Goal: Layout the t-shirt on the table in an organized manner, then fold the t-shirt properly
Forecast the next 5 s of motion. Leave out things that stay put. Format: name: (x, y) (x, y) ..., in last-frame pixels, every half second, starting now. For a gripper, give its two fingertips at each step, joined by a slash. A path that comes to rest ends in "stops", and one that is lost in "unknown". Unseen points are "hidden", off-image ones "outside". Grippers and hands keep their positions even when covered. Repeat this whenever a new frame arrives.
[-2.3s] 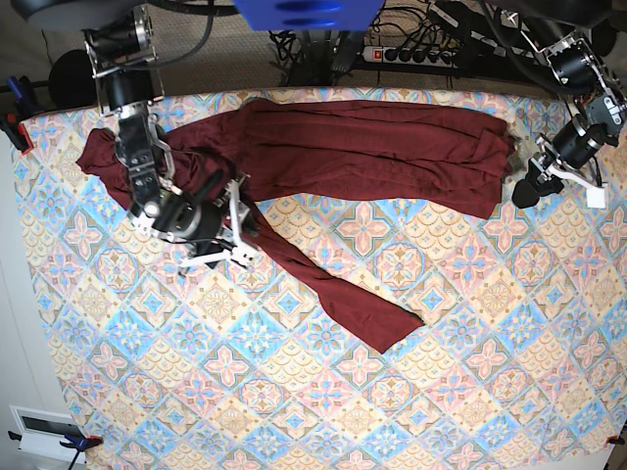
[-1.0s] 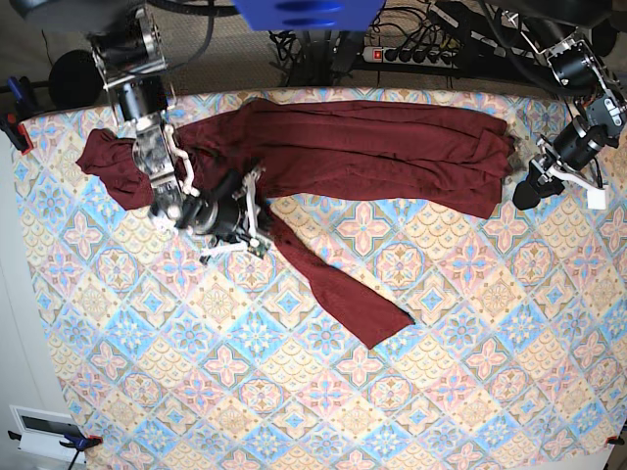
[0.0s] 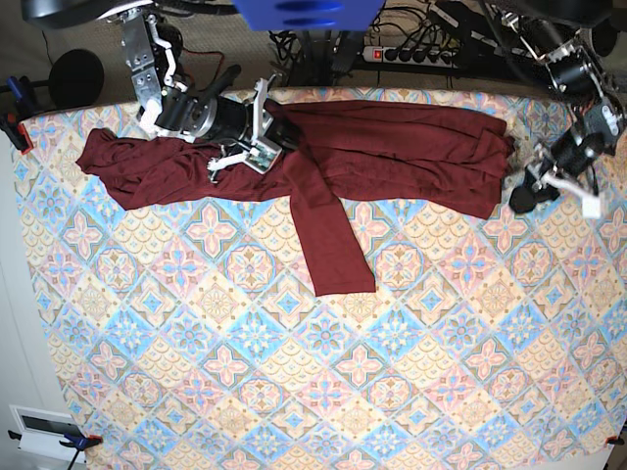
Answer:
maroon long-sleeved shirt: (308, 170) (308, 170) (308, 170) (308, 170) (308, 170) (308, 167) (306, 159) stops
robot's left gripper: (523, 210)/(514, 217) (450, 273)/(437, 276) (390, 283)/(375, 288) (359, 275)/(342, 281) (344, 273)/(343, 274) (393, 289)/(392, 290) (451, 233)/(450, 233) (497, 196)/(497, 197) (496, 168)/(487, 176) (512, 183)/(502, 194) (496, 167)/(481, 174)
robot's right gripper: (293, 135)/(292, 137) (289, 131)/(282, 143) (257, 158)/(249, 170) (257, 163)/(249, 175) (246, 175)/(237, 187) stops

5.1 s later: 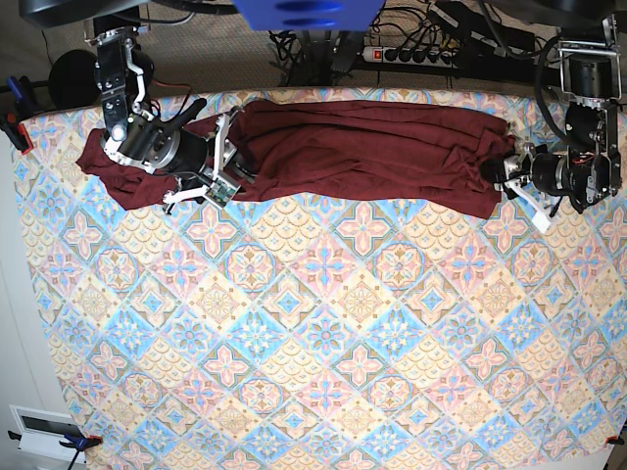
maroon long-sleeved shirt: (304, 157) (304, 158) (333, 166) (369, 173) (349, 171) (336, 170) (335, 170) (335, 170) (329, 169) stops
robot's left gripper: (490, 163)/(473, 169) (442, 169)/(438, 171) (526, 199)/(523, 201) (545, 215)/(542, 217) (458, 198)/(455, 200) (397, 186)/(394, 188) (419, 200)/(413, 207) (459, 205)/(453, 216) (316, 155)/(306, 159) (408, 201)/(401, 207) (412, 192)/(402, 200)
robot's right gripper: (247, 173)/(238, 185) (248, 179)/(239, 190) (247, 177)/(238, 189) (246, 179)/(237, 190) (228, 190)/(218, 201) (221, 194)/(211, 205) (211, 198)/(201, 208) stops

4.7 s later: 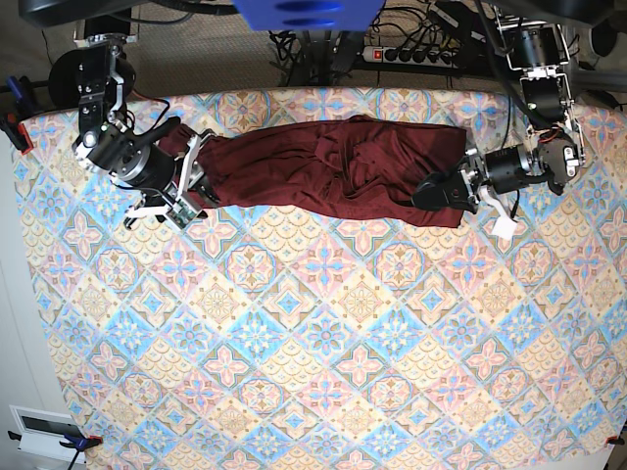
robot's left gripper: (423, 200)/(417, 208) (393, 195)/(381, 202) (384, 207)/(383, 208) (418, 201)/(405, 208) (365, 188)/(361, 189) (375, 190)/(372, 190) (424, 209)/(408, 210) (415, 205)/(396, 205) (427, 216)/(406, 214) (417, 212)/(397, 211) (379, 210)/(377, 210)

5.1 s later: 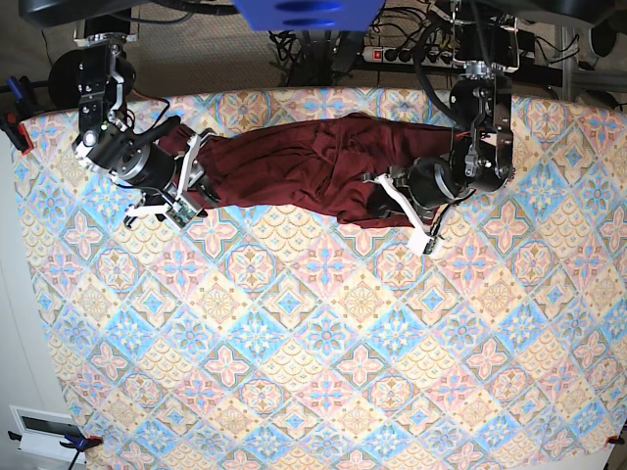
maroon long-sleeved shirt: (323, 168) (319, 169) (315, 169) (312, 169) (312, 169) (312, 169) (313, 170) (315, 170) (293, 179) (270, 192) (277, 194)
robot's left gripper: (372, 213)/(370, 213) (338, 191)/(336, 191) (392, 212)/(376, 211) (396, 171)/(379, 167) (390, 165)/(374, 162) (391, 165)/(374, 162) (391, 165)/(374, 162) (392, 171)/(375, 169) (371, 185)/(355, 184) (355, 195)/(339, 194) (360, 184)/(345, 185)
robot's right gripper: (212, 197)/(201, 207) (211, 197)/(201, 207) (213, 172)/(203, 182) (165, 184)/(154, 191) (150, 186)/(133, 190) (156, 160)/(139, 163) (216, 154)/(201, 158) (227, 152)/(224, 153) (182, 182)/(180, 183) (145, 211)/(142, 212) (239, 211)/(237, 214)

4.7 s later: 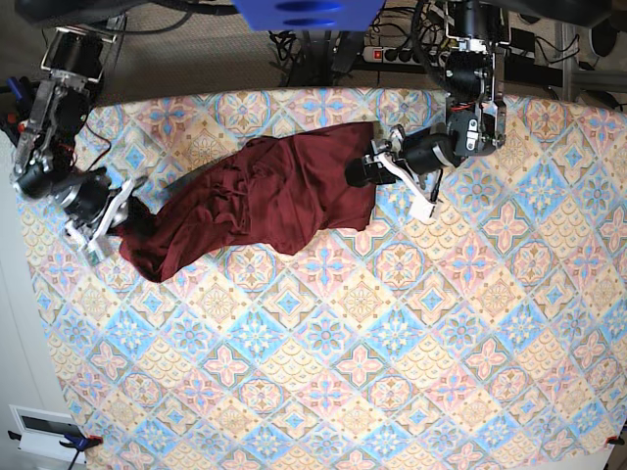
maroon long-sleeved shirt: (265, 197) (286, 192) (307, 187) (312, 186) (312, 185) (312, 183) (312, 183) (312, 184) (313, 186) (313, 188) (317, 191)
robot's left gripper: (363, 184)/(348, 184) (360, 183)/(345, 183) (360, 179)/(345, 179) (361, 179)/(345, 179) (362, 179)/(352, 178) (418, 190)/(410, 191) (384, 193)/(375, 194) (378, 198)/(359, 187) (360, 213)/(351, 207) (372, 234)/(371, 234) (382, 243)/(381, 243)
robot's right gripper: (151, 225)/(148, 227) (270, 194)/(268, 197) (319, 181)/(315, 187) (351, 178)/(346, 190) (335, 201)/(326, 217) (278, 216)/(268, 229) (283, 184)/(274, 197) (283, 186)/(273, 199) (284, 186)/(274, 199) (301, 157)/(293, 171) (285, 158)/(277, 173)

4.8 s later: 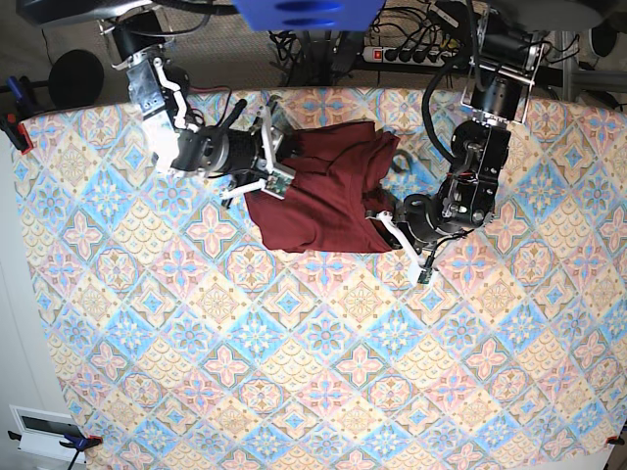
robot's left gripper: (387, 245)/(386, 245) (374, 241)/(373, 241) (368, 236)/(362, 234) (390, 240)/(373, 238) (389, 239)/(372, 238) (389, 234)/(372, 232) (388, 233)/(372, 232) (388, 233)/(371, 232) (388, 233)/(371, 232) (389, 234)/(372, 232) (394, 223)/(377, 221)
robot's right gripper: (290, 153)/(283, 167) (297, 147)/(289, 162) (289, 161)/(276, 187) (308, 134)/(299, 161) (306, 139)/(297, 166) (299, 144)/(292, 165) (289, 162)/(281, 183) (282, 157)/(274, 177) (279, 167)/(278, 170) (280, 139)/(279, 141) (276, 141)/(275, 144)

